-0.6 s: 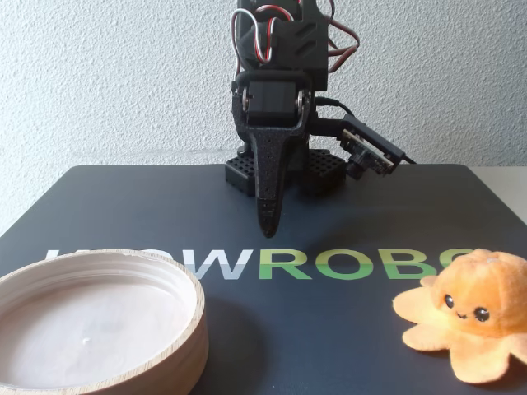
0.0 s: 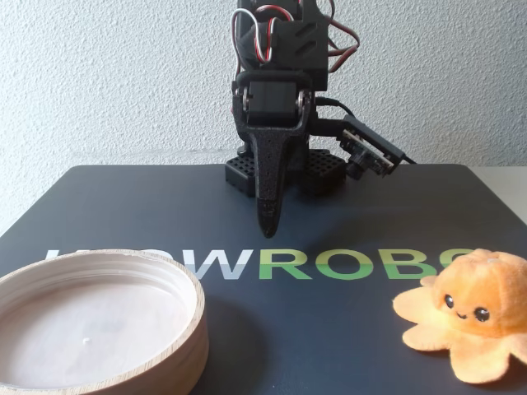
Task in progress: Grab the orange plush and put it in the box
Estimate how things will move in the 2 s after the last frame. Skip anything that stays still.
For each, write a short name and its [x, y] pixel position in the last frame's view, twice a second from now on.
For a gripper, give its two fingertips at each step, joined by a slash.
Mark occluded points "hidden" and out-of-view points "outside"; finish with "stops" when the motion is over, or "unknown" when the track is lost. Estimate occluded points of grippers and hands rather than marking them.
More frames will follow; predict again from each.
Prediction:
orange octopus plush: [470, 314] [470, 314] [470, 314] [452, 296] [425, 268]
black robot gripper: [268, 237]/[269, 231] [273, 234]/[273, 228] [436, 227]/[420, 225] [489, 296]/[472, 269] [432, 281]/[424, 268]

